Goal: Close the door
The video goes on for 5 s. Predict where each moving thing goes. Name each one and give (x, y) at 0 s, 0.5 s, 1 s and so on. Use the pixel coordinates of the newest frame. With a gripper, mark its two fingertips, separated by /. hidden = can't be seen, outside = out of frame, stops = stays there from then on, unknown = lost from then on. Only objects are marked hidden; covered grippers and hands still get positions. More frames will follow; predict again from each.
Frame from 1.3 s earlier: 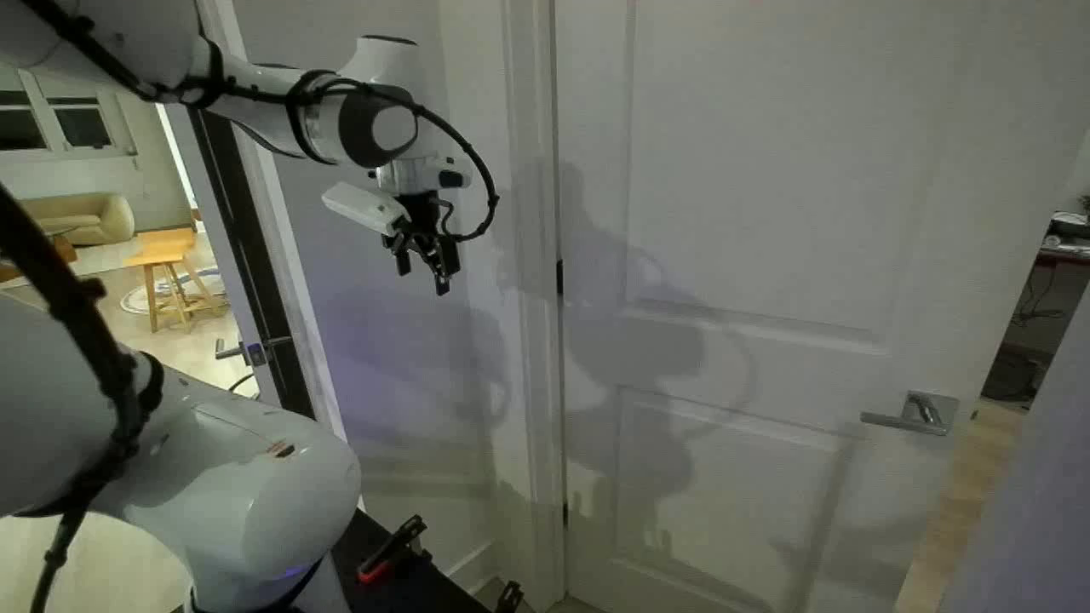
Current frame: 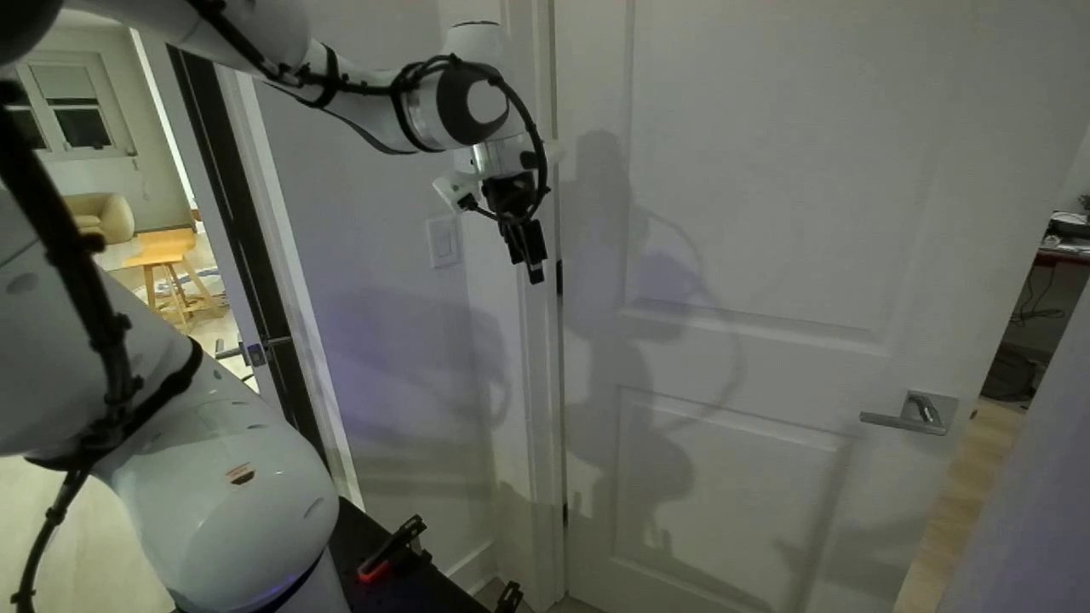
gripper: (539, 280)/(519, 262) (577, 285)/(574, 265) (634, 297)/(640, 279) (680, 310)/(689, 292) (727, 323)/(736, 306) (781, 341)/(784, 321) (819, 366)/(820, 343) (839, 384)/(837, 360) (866, 406)/(862, 379) (886, 428)/(881, 398) (888, 441)/(883, 406)

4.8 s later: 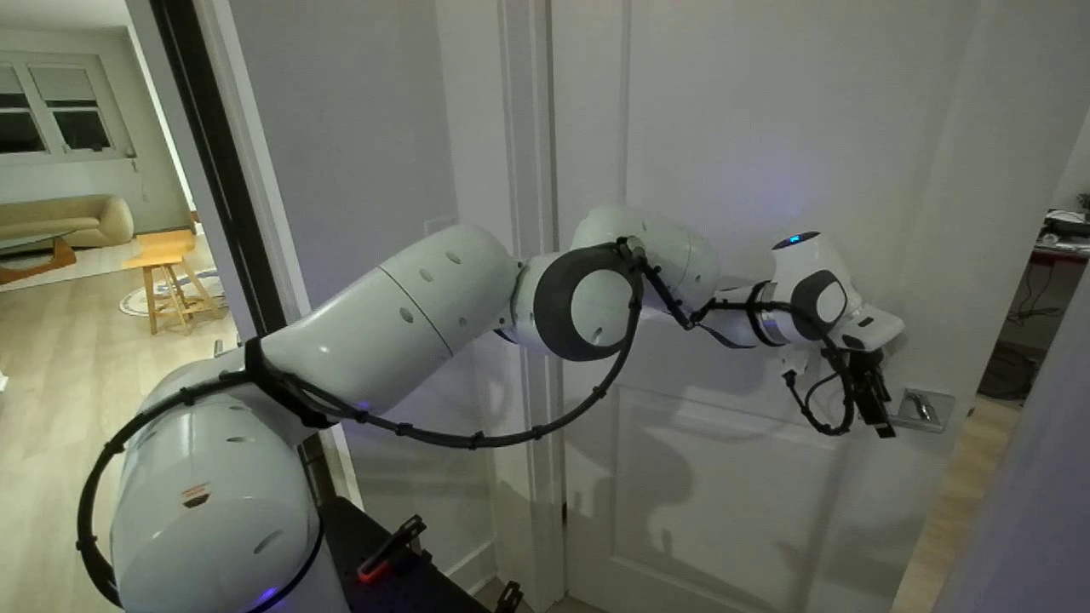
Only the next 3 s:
gripper: (889, 434)/(884, 401) (883, 452)/(878, 417) (886, 442)/(883, 425) stops

